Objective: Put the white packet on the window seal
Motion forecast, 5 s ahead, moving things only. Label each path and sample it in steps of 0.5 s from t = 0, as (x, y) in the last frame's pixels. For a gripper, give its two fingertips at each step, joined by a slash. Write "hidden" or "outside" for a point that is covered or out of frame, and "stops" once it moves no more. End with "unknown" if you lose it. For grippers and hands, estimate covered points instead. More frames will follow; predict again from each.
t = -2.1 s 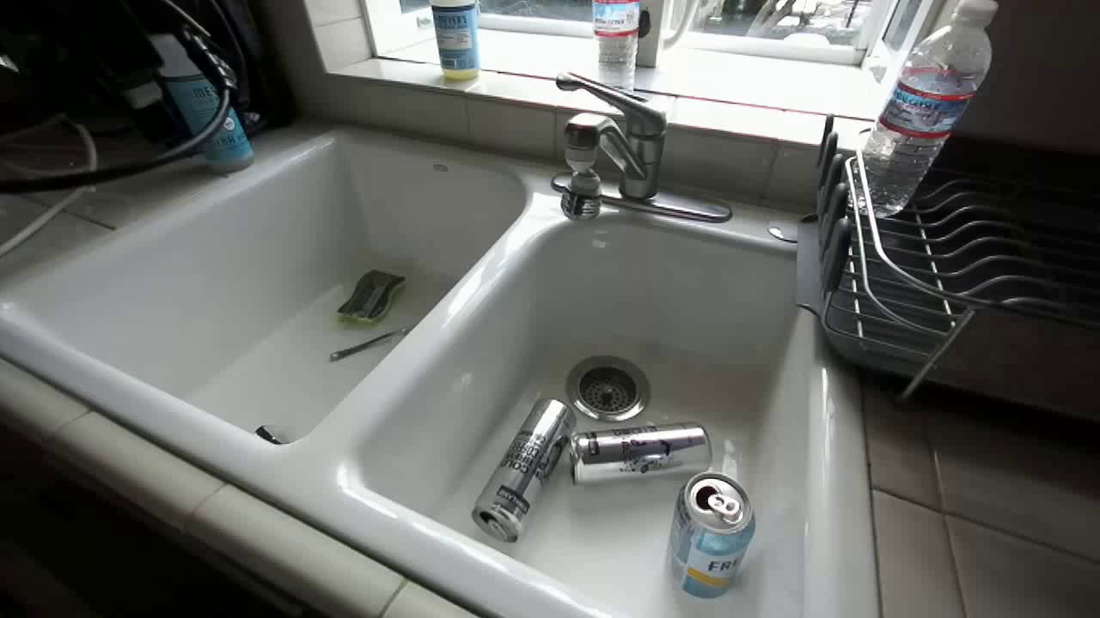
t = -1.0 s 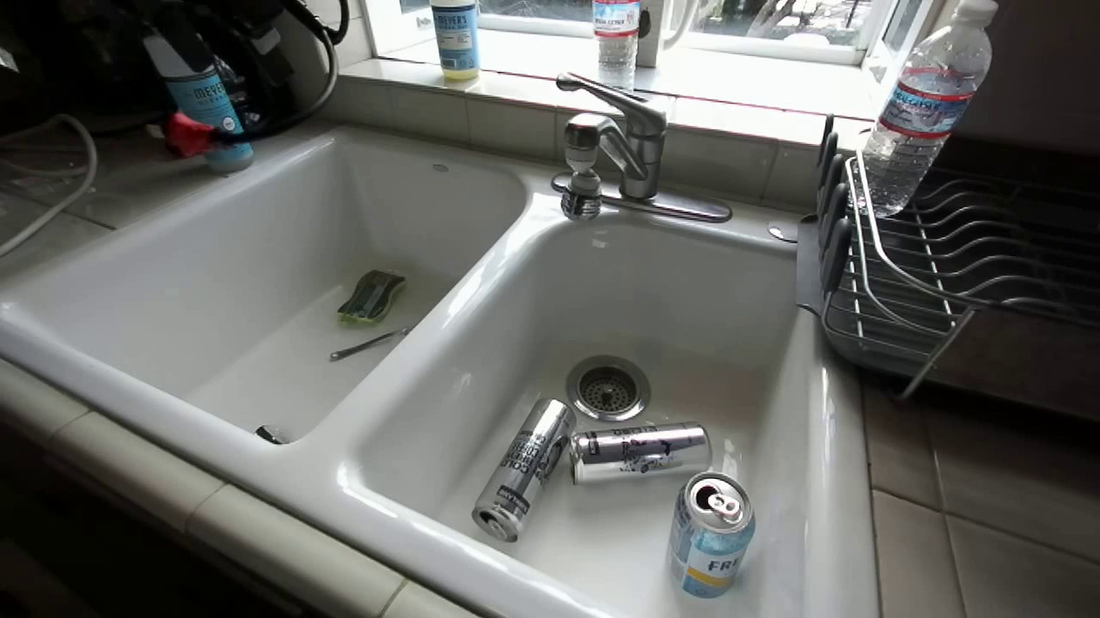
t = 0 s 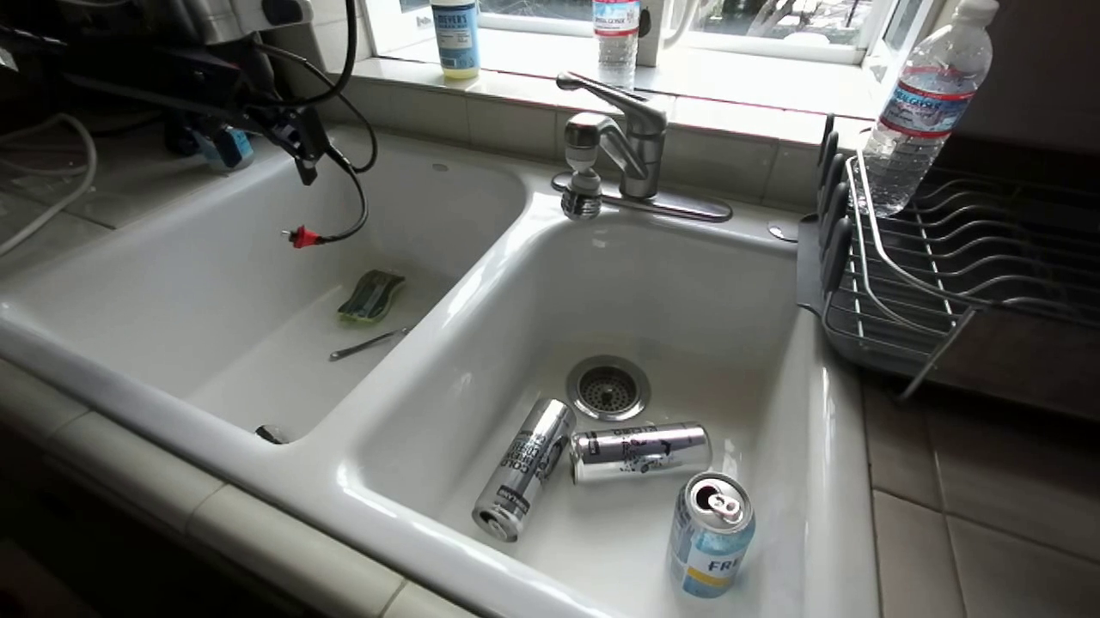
gripper: (310, 179)/(240, 164) (342, 199)/(276, 187) (384, 235)/(326, 225) (369, 251)/(314, 241) (383, 258)/(330, 247) (399, 273)/(349, 261) (388, 283)/(339, 271) (390, 292)/(343, 279) (403, 302)/(359, 290) (393, 301)/(361, 293) (383, 293)/(376, 291)

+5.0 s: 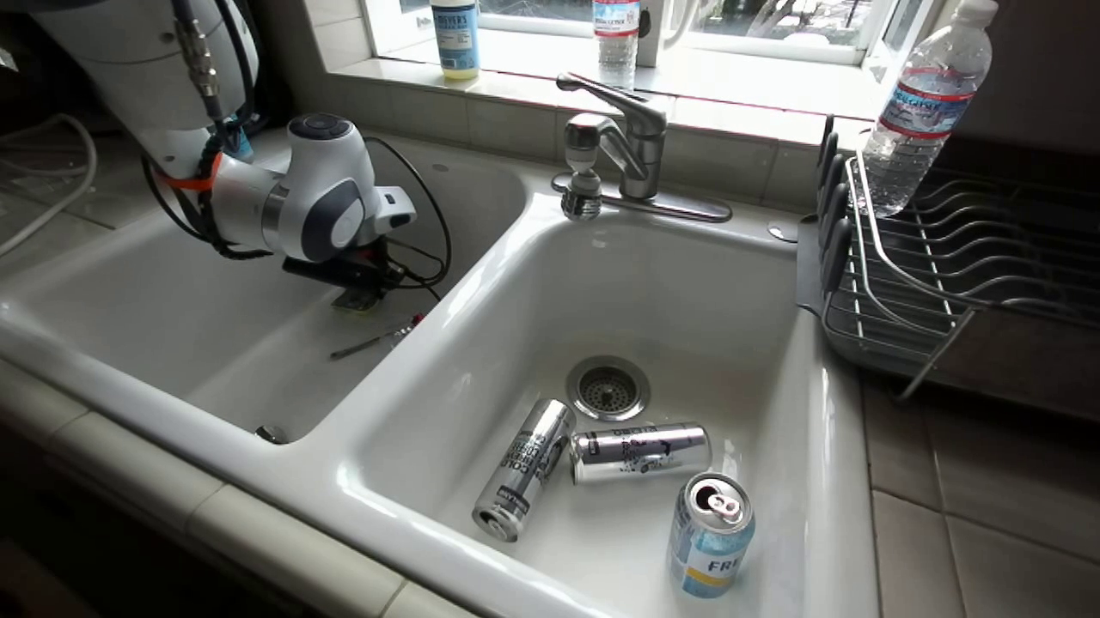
white and green packet: (364, 287) (329, 271) (338, 202) (350, 129) (363, 57) (387, 58) (459, 48) (504, 18) stops
gripper: (383, 293)/(376, 291) (348, 280)/(345, 280) (284, 269)/(280, 267) (291, 201)/(287, 199) (368, 75)/(363, 73) (395, 57)/(391, 54) (518, 51)/(514, 49) (527, 19)/(523, 17) (532, 18)/(528, 16) (532, 18)/(528, 15) (548, 38)/(545, 35)

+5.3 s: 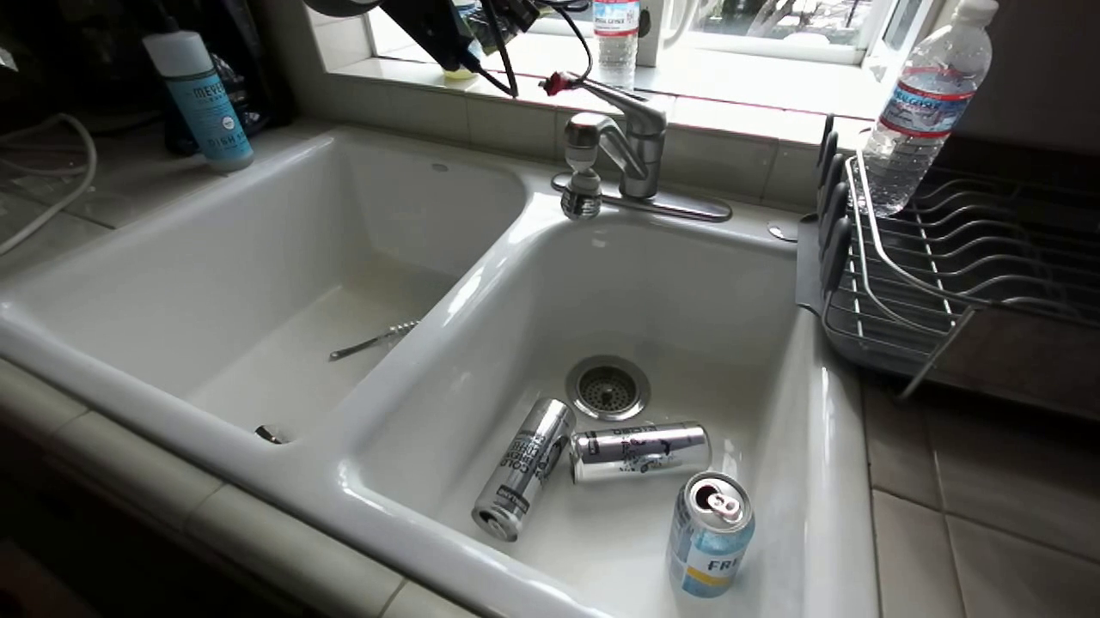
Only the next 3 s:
white and green packet: (511, 26) (517, 44) (523, 63) stops
gripper: (519, 32)/(516, 29) (524, 37)/(521, 34) (535, 35)/(524, 23) (544, 19)/outside (496, 25)/outside (447, 46)/(391, 33) outside

